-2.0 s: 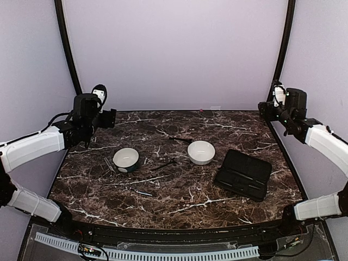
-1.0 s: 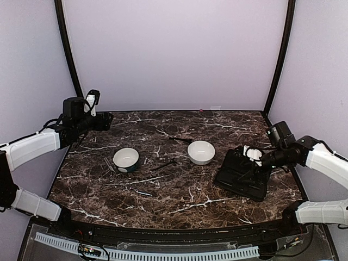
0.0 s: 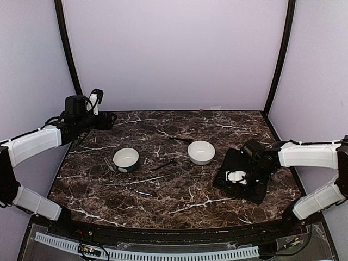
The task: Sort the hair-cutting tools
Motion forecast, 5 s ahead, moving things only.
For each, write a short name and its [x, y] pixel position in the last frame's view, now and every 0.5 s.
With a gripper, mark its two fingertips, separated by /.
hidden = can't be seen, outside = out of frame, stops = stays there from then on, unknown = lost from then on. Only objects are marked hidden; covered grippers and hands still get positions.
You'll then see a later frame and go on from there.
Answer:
black zip tool case: [242, 176] [237, 186] [233, 193] [227, 192] [222, 192] stops
robot's left gripper: [101, 115]/[116, 116] [102, 115]/[117, 117] [103, 115]/[117, 117] [106, 117]/[120, 118] [107, 120]/[121, 121] [140, 143]/[151, 154] [135, 177]/[138, 189] [136, 181]/[138, 191] [140, 189]/[140, 196] [152, 192]/[152, 195] [167, 177]/[169, 185]
robot's right gripper: [236, 196]/[236, 193] [233, 210]/[233, 209] [230, 219]/[230, 219] [220, 215]/[220, 214] [224, 210]/[218, 200] [240, 166]/[242, 154] [242, 162]/[246, 152] [242, 164]/[246, 153] stops

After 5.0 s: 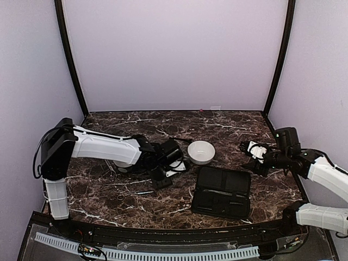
silver cutting scissors: [134, 194] [134, 194] [134, 194] [136, 193] [155, 194] [159, 191] [158, 190] [158, 190] [170, 187] [182, 186] [188, 197]
robot's left gripper: [162, 176]/[166, 187] [137, 182]/[141, 194] [131, 185]/[134, 195] [135, 193]/[136, 195] [158, 192]/[158, 194] [162, 188]/[163, 193] [158, 188]/[160, 193] [154, 189]/[156, 194] [158, 189]/[158, 191] [181, 185]/[182, 188] [186, 192]/[186, 193]
robot's right gripper: [242, 165]/[246, 155] [242, 166]/[246, 155] [242, 166]/[246, 155] [241, 168]/[245, 157] [241, 171]/[244, 160] [240, 172]/[243, 161] [240, 172]/[243, 162] [240, 172]/[243, 161] [241, 171]/[244, 160] [242, 171]/[245, 159] [240, 173]/[243, 162]

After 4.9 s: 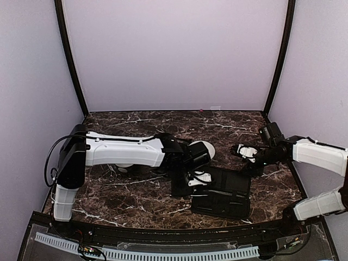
silver cutting scissors: [188, 196] [187, 198] [187, 200] [185, 200] [185, 200] [184, 200] [191, 202] [201, 202] [208, 202] stops
robot's left gripper: [186, 192]/[186, 193] [180, 193]/[181, 199] [185, 195]/[186, 202] [181, 199]/[181, 203] [183, 194]/[184, 196] [181, 197]/[181, 199] [188, 200]/[188, 202] [196, 201]/[196, 203] [205, 202]/[205, 204] [206, 201]/[206, 203] [210, 199]/[211, 205]
robot's right gripper: [240, 173]/[243, 161] [236, 175]/[237, 167] [231, 175]/[231, 173] [230, 173]/[230, 171] [231, 170]/[231, 169] stops

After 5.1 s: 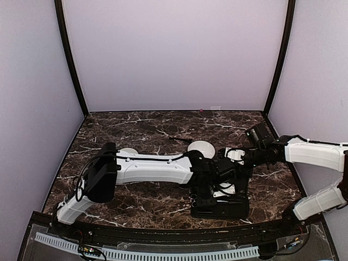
robot's left gripper: [209, 198]/[209, 205] [186, 191]/[187, 198] [191, 194]/[192, 199] [196, 197]/[197, 201] [203, 200]/[204, 202] [211, 200]/[211, 202] [215, 200]/[215, 201] [215, 180]/[217, 187] [165, 135]/[174, 150] [99, 126]/[113, 130] [97, 166]/[107, 166]

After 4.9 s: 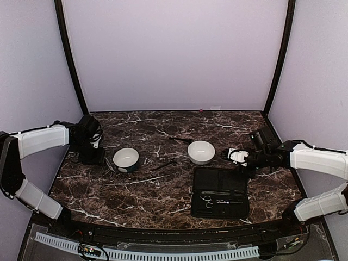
silver thinning shears: [111, 169] [111, 169] [112, 172] [117, 187] [130, 189] [130, 189] [130, 189] [130, 189] [130, 190] [130, 192] [141, 197]
robot's left gripper: [95, 164]/[105, 164] [105, 172]/[112, 172] [111, 179]/[115, 178] [130, 194]/[132, 194] [177, 191]/[180, 192] [166, 116]/[186, 127] [113, 113]/[133, 118] [102, 106]/[123, 106] [115, 104]/[132, 104] stops
robot's right gripper: [232, 172]/[234, 163] [232, 172]/[234, 163] [232, 173]/[234, 163] [232, 173]/[234, 163] [232, 173]/[234, 164] [229, 160]/[232, 147] [186, 157]/[187, 147] [147, 187]/[147, 182] [144, 195]/[144, 191] [142, 196]/[142, 193] [155, 197]/[155, 197]

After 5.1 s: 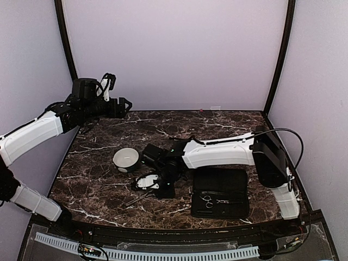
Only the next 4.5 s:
silver thinning shears: [143, 197] [169, 195] [200, 189] [227, 187] [238, 191] [248, 196] [248, 199] [244, 198] [241, 204] [241, 204]
robot's left gripper: [115, 104]/[131, 105] [119, 109]/[135, 110] [128, 116]/[141, 117] [126, 117]/[140, 119] [126, 119]/[140, 122] [126, 120]/[140, 123] [126, 119]/[140, 123] [127, 119]/[141, 123] [127, 119]/[141, 123] [130, 120]/[144, 124]
robot's right gripper: [158, 197]/[158, 197] [180, 199]/[180, 199] [214, 191]/[214, 191] [244, 191]/[244, 190] [252, 193]/[252, 193] [266, 194]/[266, 193] [265, 195]/[265, 195] [258, 195]/[258, 195] [257, 204]/[254, 196] [256, 194]/[252, 184]

